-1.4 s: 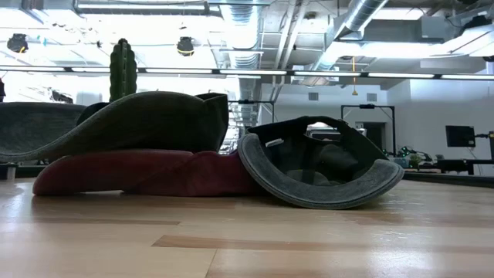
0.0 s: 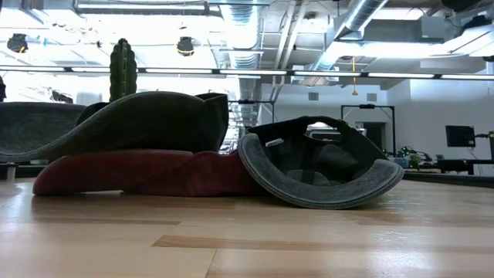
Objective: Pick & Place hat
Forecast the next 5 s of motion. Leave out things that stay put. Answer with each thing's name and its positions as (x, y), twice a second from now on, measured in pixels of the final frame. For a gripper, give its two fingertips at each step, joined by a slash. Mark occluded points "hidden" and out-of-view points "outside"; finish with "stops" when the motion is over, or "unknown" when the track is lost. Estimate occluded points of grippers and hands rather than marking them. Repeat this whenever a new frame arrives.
maroon baseball cap: hidden (293, 2) (293, 2) (293, 2) (293, 2) (293, 2) hidden hidden (286, 4) (295, 3) (310, 2)
robot's right gripper: outside outside outside outside outside outside outside outside (303, 5)/(303, 5) (307, 12)/(307, 12) (324, 2)/(325, 2)

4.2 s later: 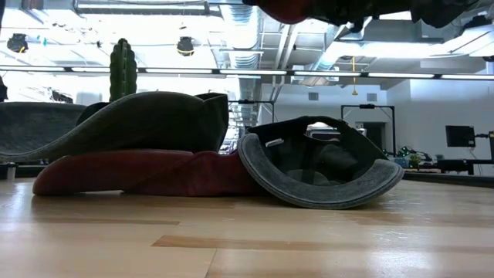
maroon baseball cap: (286, 4) (301, 3) (323, 2) (338, 11) (329, 34) (320, 56) (309, 87) (299, 114) (305, 116) (313, 120) (328, 117)
dark gray baseball cap: (319, 163) (319, 163) (319, 163) (319, 163) (319, 163) (319, 163) (319, 164) (319, 166) (323, 167) (324, 168) (335, 169)
robot's left gripper: outside outside outside outside (215, 35)/(215, 26) (208, 8)/outside (217, 40)/(215, 29) (221, 58)/(219, 48) (221, 57)/(219, 47) (219, 60)/(218, 50) (215, 68)/(214, 58)
robot's right gripper: (302, 13)/(303, 13) (311, 10)/(311, 10) outside (367, 12)/(367, 12) (366, 55)/(366, 55) (356, 92)/(356, 92) (352, 123)/(352, 123) (352, 142)/(351, 140) (366, 169)/(359, 162) (383, 179)/(369, 169) (401, 186)/(376, 165)

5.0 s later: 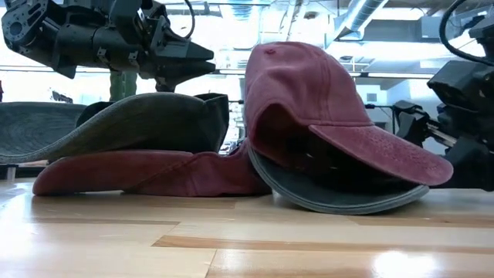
maroon baseball cap: (328, 117) (329, 119) (330, 122) (328, 123) (328, 124) (328, 124) (329, 122) (344, 128) (359, 135) (359, 135) (370, 127)
dark gray baseball cap: (335, 169) (336, 169) (341, 169) (345, 170) stops
robot's right gripper: (401, 186)/(376, 165) (409, 185)/(384, 166) (424, 180)/(394, 163) (454, 168)/(414, 156) (442, 128)/(406, 120) (331, 57)/(311, 57) (314, 76)/(292, 86) (338, 66)/(308, 86) (367, 48)/(331, 76) (349, 32)/(309, 56) (326, 48)/(286, 69)

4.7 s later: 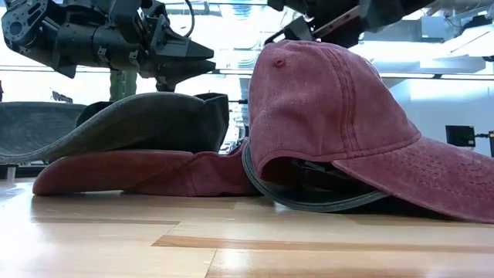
maroon baseball cap: (359, 135) (377, 122) (396, 108) (393, 118) (381, 137) (381, 137) (381, 137) (382, 137) (386, 133) (389, 133) (389, 120)
robot's left gripper: (215, 67)/(214, 57) (215, 67)/(214, 58) (215, 67)/(214, 58) (215, 67)/(214, 58) (210, 58)/(205, 46) (209, 64)/(206, 52) stops
robot's right gripper: (359, 26)/(313, 52) (348, 44)/(305, 75) (416, 22)/(372, 71) outside outside outside/(309, 28) (338, 28)/(294, 69) (346, 21)/(297, 66) (348, 24)/(295, 64) (354, 36)/(300, 74) (350, 82)/(328, 98)

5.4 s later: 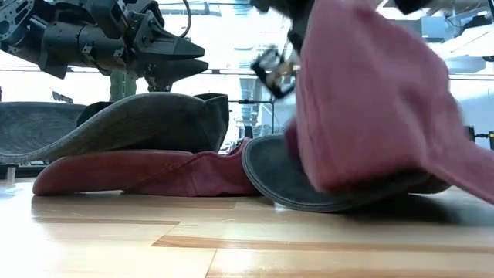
maroon baseball cap: (387, 107) (345, 50) (334, 29) (306, 32) (296, 65) (300, 111) (299, 127) (297, 131) stops
robot's left gripper: (208, 67)/(205, 56) (208, 67)/(205, 56) (217, 48)/(215, 37) (232, 25)/(232, 13) (230, 50)/(232, 41) (229, 61)/(230, 53) (228, 64)/(230, 56) (228, 64)/(230, 56) (228, 64)/(230, 56) (228, 64)/(230, 56) (227, 71)/(229, 63)
robot's right gripper: (339, 52)/(338, 53) outside outside outside (293, 45)/(293, 45) (295, 100)/(295, 100) (285, 91)/(285, 91) (296, 109)/(296, 109) (298, 113)/(301, 112) (308, 105)/(319, 100) (309, 76)/(318, 76)

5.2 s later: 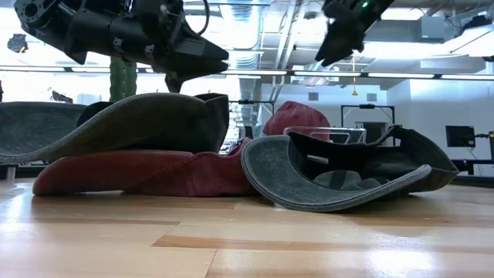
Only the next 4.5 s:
dark gray baseball cap: (347, 168) (347, 168) (347, 168) (347, 168) (347, 168) (349, 169) (373, 172) (396, 175) stops
maroon baseball cap: (158, 173) (158, 173) (158, 173) (158, 173) (158, 173) (158, 173) (169, 128) (192, 72) (251, 33) (281, 57)
dark gray baseball cap: (117, 127) (117, 127) (117, 127) (117, 127) (117, 127) (117, 127) (95, 114) (74, 110) (77, 147) (77, 147)
robot's left gripper: (228, 67)/(228, 58) (208, 36)/(201, 20) (227, 56)/(223, 40) outside outside outside outside outside outside outside
robot's right gripper: (316, 62)/(321, 67) (331, 43)/(332, 57) outside/(355, 2) (323, 39)/(303, 61) (244, 68)/(234, 80) (197, 157)/(201, 148) (205, 179)/(205, 178) (220, 3)/(220, 4) outside (276, 21)/(276, 21)

